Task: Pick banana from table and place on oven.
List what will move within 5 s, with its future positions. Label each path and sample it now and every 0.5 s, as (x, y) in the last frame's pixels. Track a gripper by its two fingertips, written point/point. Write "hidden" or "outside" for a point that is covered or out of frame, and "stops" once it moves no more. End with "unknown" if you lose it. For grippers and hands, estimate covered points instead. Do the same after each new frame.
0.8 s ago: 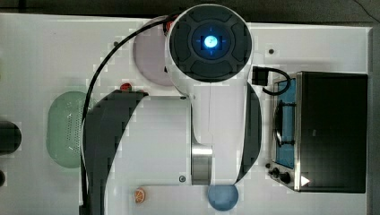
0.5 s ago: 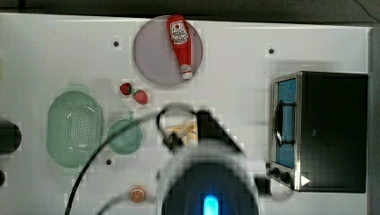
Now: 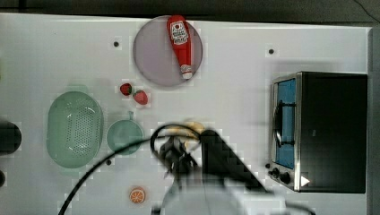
yellow peeled banana: (186, 132) hidden (186, 132) hidden (186, 132) hidden hidden hidden (260, 97) (304, 122) hidden
gripper: (212, 187)/(181, 150) (210, 139)/(190, 114) (202, 142)/(184, 121) (194, 133)/(179, 113) (188, 142)/(176, 125) (186, 128)/(181, 120) (187, 129)/(182, 121) (203, 105)/(196, 93) (274, 108)/(269, 96) (326, 141)/(319, 130) (352, 148)/(338, 133)

